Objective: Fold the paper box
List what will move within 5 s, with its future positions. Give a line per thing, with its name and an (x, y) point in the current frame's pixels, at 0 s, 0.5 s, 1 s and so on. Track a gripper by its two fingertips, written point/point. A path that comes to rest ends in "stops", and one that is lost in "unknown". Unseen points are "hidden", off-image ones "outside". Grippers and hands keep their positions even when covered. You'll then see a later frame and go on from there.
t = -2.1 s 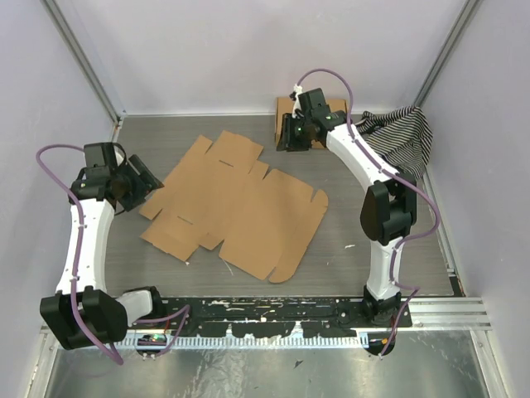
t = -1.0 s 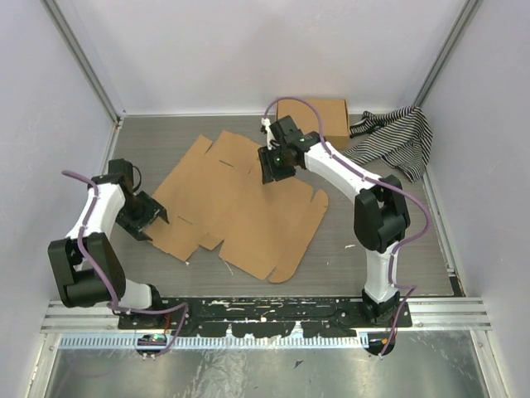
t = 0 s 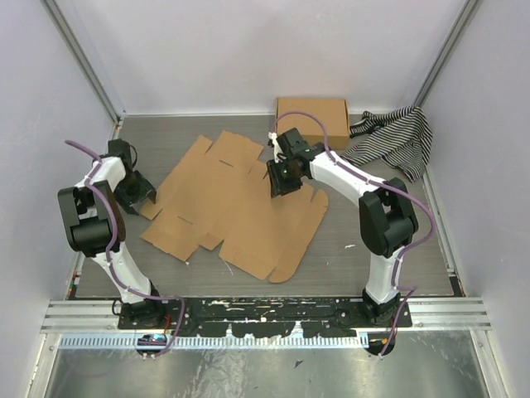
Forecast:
brown cardboard box blank: (235, 207) (242, 206) (242, 205) (243, 211) (242, 229) (240, 250) (243, 254) (242, 255) stops
robot's left gripper: (138, 213)/(152, 202) (147, 207)/(153, 202) (150, 194)/(157, 188) (163, 189)/(163, 189) (162, 196)/(162, 196) (169, 201)/(169, 201) (171, 204)/(171, 204) (171, 204)/(173, 203) (175, 196)/(178, 194) (183, 189)/(186, 188) (188, 195)/(190, 194)
robot's right gripper: (273, 196)/(281, 194) (274, 195)/(282, 193) (271, 191)/(279, 190) (267, 181)/(276, 179) (249, 152)/(263, 149) (248, 162)/(264, 160) (244, 170)/(260, 168) (249, 173)/(254, 171) (244, 171)/(250, 169) (236, 176)/(246, 172) (237, 179)/(247, 177)

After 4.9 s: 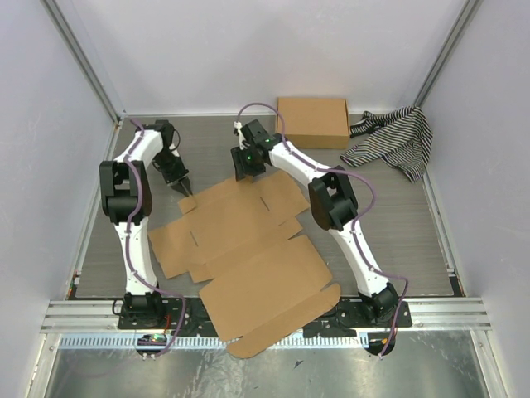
brown cardboard box blank: (244, 259) (245, 250) (245, 250) (245, 250) (245, 250) (245, 247) (247, 229) (246, 215) stops
robot's left gripper: (188, 195)/(190, 194) (188, 180)/(189, 180) (177, 178)/(184, 173) (179, 222)/(186, 217) (183, 255)/(190, 251) (183, 255)/(189, 251) (187, 253)/(193, 249) (186, 233)/(194, 228) (183, 224)/(192, 219) (186, 223)/(194, 219) (199, 210)/(206, 207)
robot's right gripper: (237, 180)/(247, 177) (243, 162)/(249, 160) (275, 142)/(294, 139) (292, 210)/(310, 208) (288, 221)/(305, 220) (291, 224)/(299, 223) (289, 201)/(289, 201) (286, 199)/(287, 199) (285, 198)/(286, 198) (283, 198)/(285, 198) (274, 196)/(283, 195)

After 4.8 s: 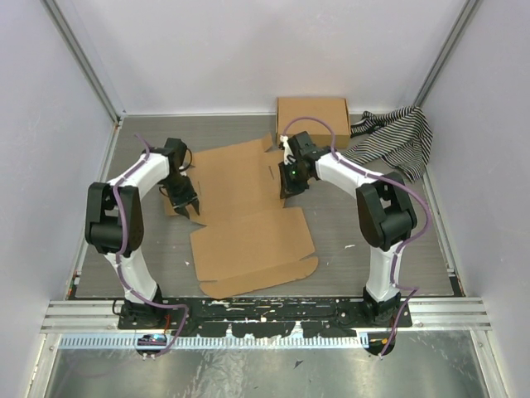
brown cardboard box blank: (243, 213) (243, 213) (243, 213) (243, 213) (243, 213) (242, 211) (238, 194) (236, 178) (241, 185) (246, 194) (248, 199)
robot's left gripper: (191, 217)/(198, 213) (208, 212)/(215, 209) (213, 215)/(220, 212) (206, 188)/(217, 184) (180, 157)/(189, 151) (184, 155)/(192, 150) (189, 154)/(189, 154) (181, 119)/(181, 119) (199, 138)/(199, 138) (203, 129)/(203, 129) (205, 129)/(205, 129)
robot's right gripper: (281, 198)/(283, 197) (268, 196)/(278, 194) (262, 208)/(273, 205) (264, 193)/(278, 189) (279, 171)/(296, 169) (292, 166)/(309, 165) (292, 165)/(310, 165) (291, 141)/(308, 141) (299, 130)/(318, 127) (301, 126)/(318, 124) (299, 133)/(316, 132)

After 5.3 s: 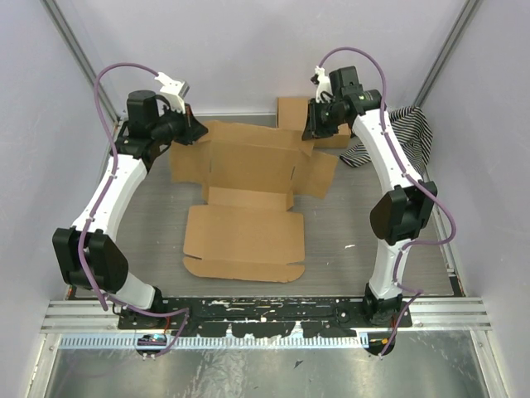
brown cardboard box blank: (248, 198) (254, 208) (250, 201) (254, 191) (251, 192) (249, 201) (245, 210) (238, 203) (235, 202) stops
robot's left gripper: (206, 129)/(206, 129) (192, 119)/(206, 120) (169, 115)/(190, 108) (188, 137)/(200, 135) (194, 152)/(202, 151) (199, 154)/(199, 154) (189, 171)/(189, 171) (195, 156)/(195, 156) stops
robot's right gripper: (303, 138)/(306, 138) (303, 148)/(303, 148) (295, 131)/(295, 131) (292, 127)/(293, 127) (290, 131)/(290, 131) (283, 135)/(290, 135) (337, 119)/(351, 121) (318, 153)/(326, 154) (313, 166)/(320, 165) (295, 171)/(303, 167) (284, 167)/(293, 159)

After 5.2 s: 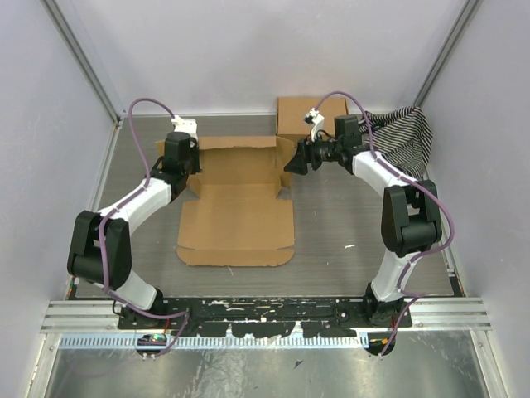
brown cardboard box blank: (234, 199) (234, 199) (234, 199) (233, 199) (231, 198) (230, 197) (229, 196) (230, 195) (231, 193) (246, 199) (261, 207)
robot's left gripper: (193, 159)/(193, 159) (191, 160)/(191, 160) (191, 160)/(191, 160) (191, 160)/(191, 160) (190, 160)/(190, 160) (186, 161)/(186, 161) (188, 162)/(188, 162) (186, 163)/(186, 163) (175, 164)/(178, 164) (126, 159)/(147, 151) (159, 177)/(171, 172)
robot's right gripper: (285, 169)/(294, 161) (313, 153)/(324, 146) (305, 159)/(314, 156) (288, 167)/(296, 162) (276, 173)/(284, 166) (272, 164)/(283, 156) (260, 165)/(271, 157) (265, 158)/(268, 156) (269, 158)/(270, 158) (286, 158)/(287, 158) (298, 161)/(299, 160)

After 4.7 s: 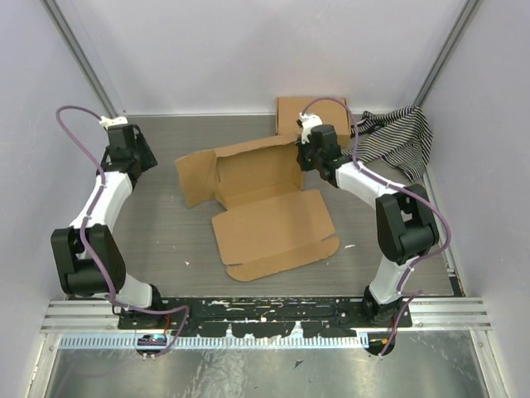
brown cardboard box blank: (260, 205) (262, 209) (265, 207) (266, 207) (265, 207) (260, 208) (250, 212) (244, 219) (244, 221) (242, 223) (236, 232)
robot's left gripper: (134, 165)/(150, 158) (179, 175)/(190, 171) (195, 175)/(205, 174) (203, 182)/(211, 180) (207, 180)/(215, 179) (209, 175)/(218, 174) (201, 179)/(201, 179) (188, 183)/(188, 183) (180, 186)/(197, 185) (173, 171)/(195, 169) (173, 192)/(191, 189)
robot's right gripper: (298, 160)/(299, 160) (296, 161)/(297, 161) (293, 159)/(293, 159) (291, 159)/(292, 159) (291, 159)/(292, 159) (287, 161)/(288, 161) (282, 166)/(283, 165) (278, 172)/(279, 172) (282, 173)/(283, 173) (281, 173)/(282, 173) (269, 190)/(285, 191)

